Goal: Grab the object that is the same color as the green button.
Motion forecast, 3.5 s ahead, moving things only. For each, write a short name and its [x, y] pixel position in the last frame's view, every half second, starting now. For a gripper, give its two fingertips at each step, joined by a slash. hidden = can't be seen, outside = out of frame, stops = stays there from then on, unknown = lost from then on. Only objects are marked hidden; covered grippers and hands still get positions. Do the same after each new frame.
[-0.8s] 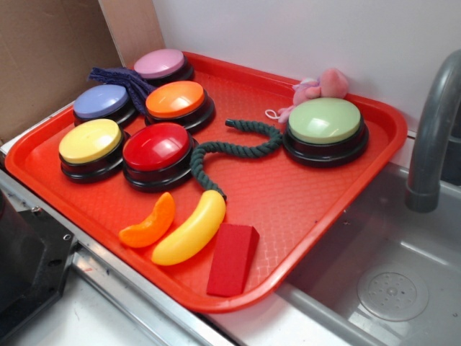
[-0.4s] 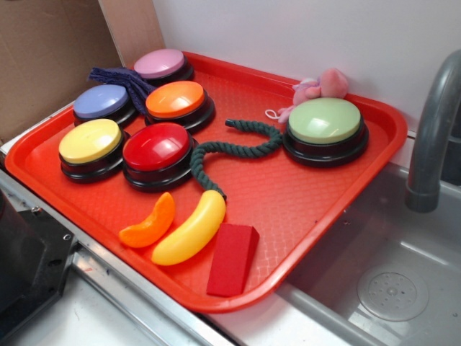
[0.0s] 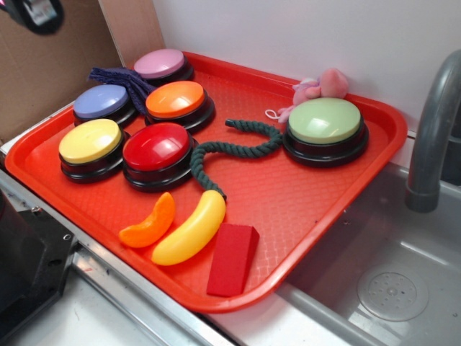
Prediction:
dark green rope: [232, 149] [232, 149] [232, 149] [232, 149] [232, 149] [229, 150] [207, 149] [174, 107]
robot's right gripper: [23, 5]/[51, 20] [132, 50]/[150, 78] [207, 103]/[220, 137] [248, 141]/[259, 174] [256, 145]/[264, 167] [253, 151]/[257, 163] [219, 124]/[226, 133] [177, 59]/[187, 65]

